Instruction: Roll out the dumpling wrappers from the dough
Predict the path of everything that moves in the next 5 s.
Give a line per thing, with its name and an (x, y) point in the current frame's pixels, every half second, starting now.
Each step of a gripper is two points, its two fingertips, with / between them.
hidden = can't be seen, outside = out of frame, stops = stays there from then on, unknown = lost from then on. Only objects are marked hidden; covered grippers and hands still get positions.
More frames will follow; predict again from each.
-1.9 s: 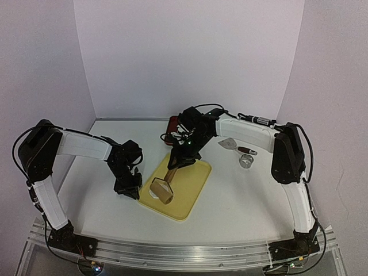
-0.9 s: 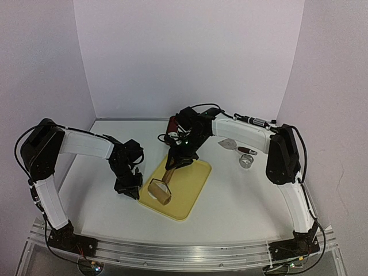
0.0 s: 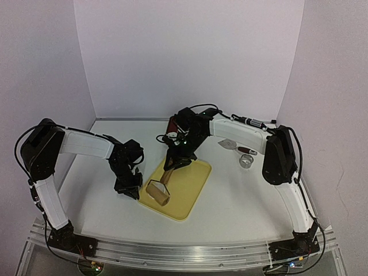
wooden dough roller: (161, 187) (160, 187) (163, 187) (175, 179) (182, 174) (183, 172) (178, 174) (167, 178) (162, 181) (169, 179) (166, 181)
left gripper: (137, 200)/(139, 198) (137, 199)/(139, 198) (138, 199)/(140, 197) (138, 198)/(140, 196) (139, 196)/(142, 194) (140, 194)/(143, 192) stops
right gripper: (164, 170)/(173, 170) (165, 171)/(173, 170) (168, 170)/(176, 171) (181, 164)/(189, 165) (187, 159)/(195, 161) (189, 157)/(196, 159) (184, 160)/(191, 162) (174, 163)/(181, 166) (168, 165)/(176, 169) (175, 164)/(183, 167) (173, 167)/(181, 170)

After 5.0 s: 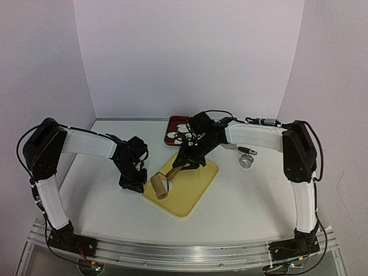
wooden dough roller: (166, 181) (161, 182) (174, 177) (165, 181) (173, 177) (172, 177) (165, 181) (164, 182) (164, 182) (172, 179) (167, 183)
right gripper: (173, 167)/(181, 170) (168, 167)/(175, 170) (180, 163)/(188, 166) (171, 166)/(179, 169) (179, 162)/(187, 165) (178, 162)/(186, 166) (171, 165)/(179, 169) (169, 166)/(177, 169) (170, 166)/(177, 169) (179, 164)/(187, 167) (173, 168)/(181, 171)

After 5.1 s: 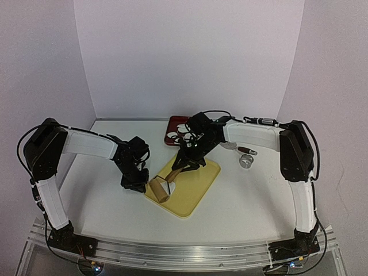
wooden dough roller: (166, 184) (170, 182) (175, 179) (173, 181) (173, 180) (163, 186) (163, 187) (164, 186) (171, 183) (166, 185) (176, 180)
right gripper: (172, 168)/(180, 172) (175, 167)/(183, 170) (182, 164)/(190, 167) (180, 165)/(188, 168) (180, 165)/(188, 168) (169, 171)/(178, 173) (169, 171)/(178, 173) (171, 171)/(179, 173) (178, 168)/(186, 171) (173, 170)/(181, 173) (183, 165)/(191, 169)

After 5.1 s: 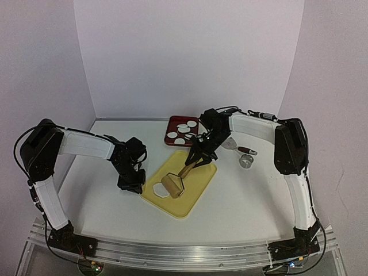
wooden dough roller: (178, 179) (162, 188) (169, 184) (175, 180) (162, 187) (165, 185) (184, 173) (195, 168) (212, 170) (230, 179) (230, 182)
left gripper: (140, 194)/(142, 192) (140, 194)/(142, 192) (140, 194)/(142, 192) (139, 193)/(142, 191) (139, 193)/(141, 191) (140, 192)/(142, 191) (138, 189)/(141, 187) (134, 180)/(142, 177) (131, 173)/(144, 170) (130, 171)/(147, 167) (131, 170)/(149, 165)
right gripper: (185, 164)/(193, 168) (169, 172)/(177, 175) (177, 168)/(185, 172) (183, 165)/(190, 169) (169, 171)/(177, 174) (173, 169)/(181, 172) (192, 159)/(199, 162) (201, 154)/(209, 156) (219, 155)/(226, 158) (240, 166)/(248, 170) (243, 171)/(255, 177)

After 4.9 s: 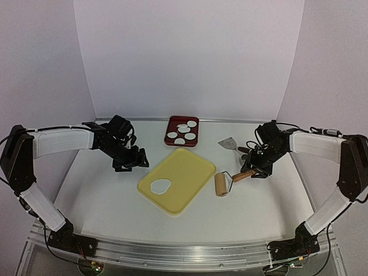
metal ring cutter: (246, 161) (246, 161) (246, 161) (246, 161) (245, 161) (244, 160) (240, 161) (225, 161) (175, 173) (161, 178) (160, 181)
left gripper: (132, 171)/(149, 166) (130, 167)/(148, 162) (135, 160)/(151, 155) (140, 160)/(156, 153) (140, 159)/(156, 152) (140, 160)/(156, 154) (138, 161)/(155, 157) (138, 157)/(153, 154) (138, 158)/(151, 155) (140, 165)/(149, 162) (142, 169)/(149, 166)
right gripper: (241, 171)/(251, 177) (252, 168)/(271, 178) (260, 163)/(270, 171) (250, 158)/(256, 164) (249, 158)/(253, 161) (249, 159)/(251, 161) (245, 161)/(247, 163) (229, 159)/(231, 161) (180, 171)/(182, 173) (165, 175)/(167, 177) (164, 178)/(166, 180)

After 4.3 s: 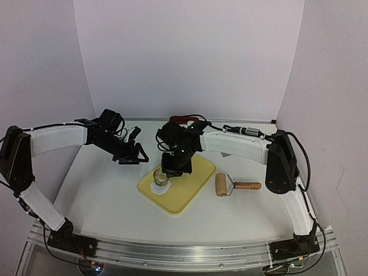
metal ring cutter: (161, 177) (160, 180) (159, 183) (159, 185) stops
left gripper: (139, 164)/(148, 161) (141, 168)/(149, 165) (143, 172)/(150, 169) (144, 175)/(150, 172) (145, 177)/(151, 175) (149, 181)/(154, 179) (151, 184)/(155, 182) stops
right gripper: (165, 174)/(167, 177) (164, 177)/(166, 179) (163, 179)/(165, 182) (163, 182)/(166, 183) stops

